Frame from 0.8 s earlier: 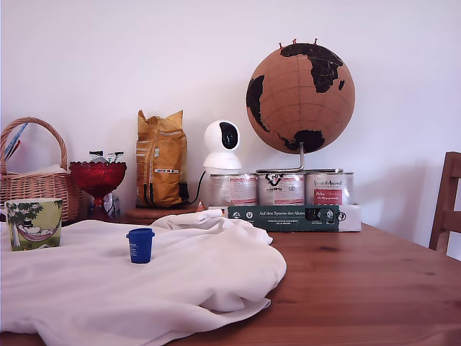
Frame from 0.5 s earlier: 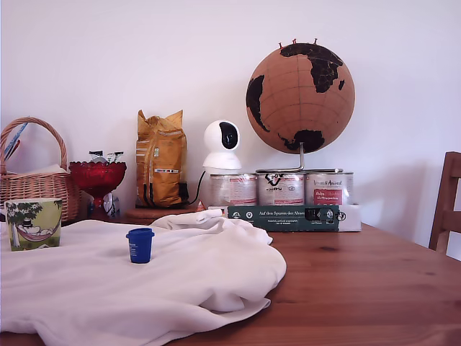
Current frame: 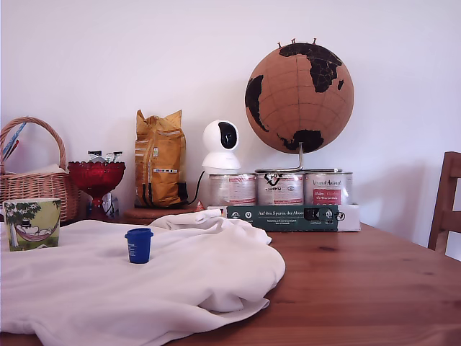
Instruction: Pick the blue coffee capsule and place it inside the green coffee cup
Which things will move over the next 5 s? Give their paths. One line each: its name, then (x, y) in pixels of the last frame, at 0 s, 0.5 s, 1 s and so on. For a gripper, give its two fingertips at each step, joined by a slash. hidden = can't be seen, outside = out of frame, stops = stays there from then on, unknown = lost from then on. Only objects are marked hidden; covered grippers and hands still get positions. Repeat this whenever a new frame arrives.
blue coffee capsule: (140, 245) (140, 245) (140, 245) (140, 245) (140, 245) (140, 245) (117, 189) (72, 168) (32, 172) hidden hidden
gripper: outside (34, 9)/(35, 9) (105, 141)/(123, 137) (120, 203)/(154, 199) (128, 242)/(161, 238) (138, 234)/(156, 232) (138, 184)/(152, 182) (57, 160)/(73, 159) (28, 163)/(44, 161) (19, 165)/(40, 163) (25, 171)/(31, 170)

